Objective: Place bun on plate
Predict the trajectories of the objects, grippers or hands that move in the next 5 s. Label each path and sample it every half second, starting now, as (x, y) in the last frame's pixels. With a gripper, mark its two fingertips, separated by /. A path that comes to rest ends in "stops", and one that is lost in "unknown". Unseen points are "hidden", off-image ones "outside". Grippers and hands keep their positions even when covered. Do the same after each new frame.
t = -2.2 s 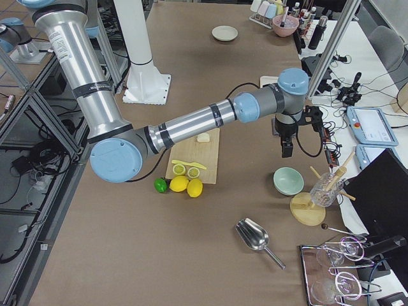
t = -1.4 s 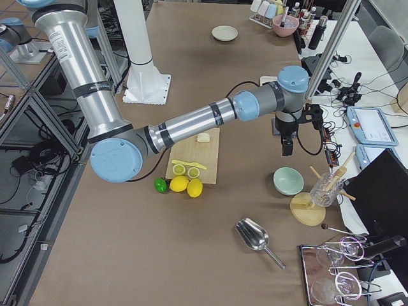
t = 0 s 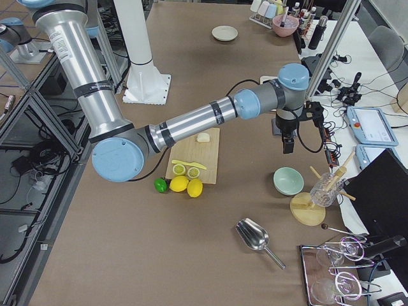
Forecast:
round cream plate: (224, 33) (224, 33) (224, 33) (224, 33) (224, 33) (224, 33) (224, 33) (224, 33) (229, 33) (237, 32) (245, 32)
robot's left gripper: outside outside outside (239, 12)/(236, 16) (233, 19)/(229, 23) (230, 25)/(226, 28) (228, 29)/(225, 32) (226, 31)/(225, 31) (234, 26)/(233, 27) (244, 21)/(244, 22) (247, 29)/(247, 29)

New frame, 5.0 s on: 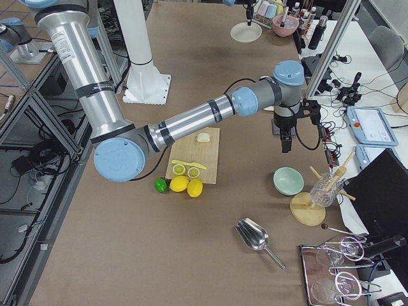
round cream plate: (246, 32) (234, 52) (223, 73) (214, 88) stops
robot's left gripper: (247, 31)/(247, 31) (241, 55)/(240, 55) (225, 72)/(225, 72) (217, 79)/(216, 80) (226, 68)/(224, 71) (241, 49)/(239, 52) (250, 33)/(247, 36) (250, 28)/(248, 31) (247, 24)/(245, 27) stops
robot's right gripper: (282, 133)/(285, 152) (281, 136)/(283, 154) (280, 136)/(282, 155) (280, 138)/(282, 156) (277, 134)/(280, 152) (260, 123)/(263, 139) (234, 114)/(235, 128) (213, 130)/(214, 145) (210, 125)/(211, 139) (208, 127)/(209, 141) (208, 129)/(208, 139)

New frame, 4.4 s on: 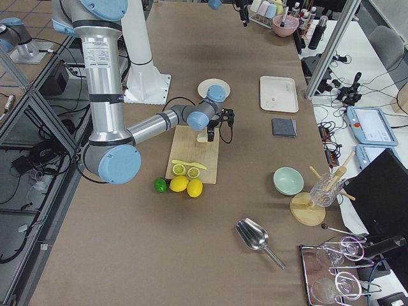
small pale bun: (203, 137) (203, 136) (205, 129) (211, 115) (218, 101) (219, 90) (213, 86) stops
robot's left gripper: (246, 24)/(244, 27) (247, 24)/(245, 27) (247, 24)/(246, 27) (247, 26)/(246, 29) (244, 31)/(242, 35) (242, 37)/(240, 41) (243, 39)/(241, 43) (243, 39)/(241, 44) (244, 39)/(241, 43) (248, 31)/(246, 35) (254, 12)/(254, 16)
robot's right gripper: (209, 126)/(209, 140) (207, 128)/(208, 140) (208, 133)/(208, 135) (214, 123)/(214, 124) (227, 102)/(227, 102) (225, 87)/(225, 88) (217, 81)/(217, 82) (215, 83)/(215, 84) (215, 77)/(217, 85) (227, 74)/(230, 88) (246, 83)/(249, 96)

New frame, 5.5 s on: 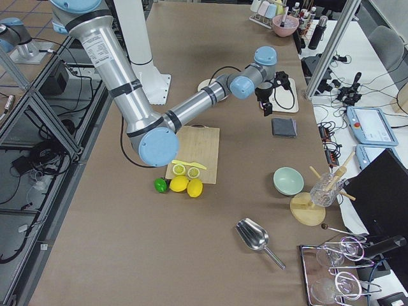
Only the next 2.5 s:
robot's left gripper: outside/(257, 1) outside stops
robot's right gripper: (259, 101)/(266, 115) (268, 130)/(274, 147) (269, 150)/(273, 169) (268, 155)/(272, 175) (268, 157)/(272, 177) (268, 160)/(272, 180)

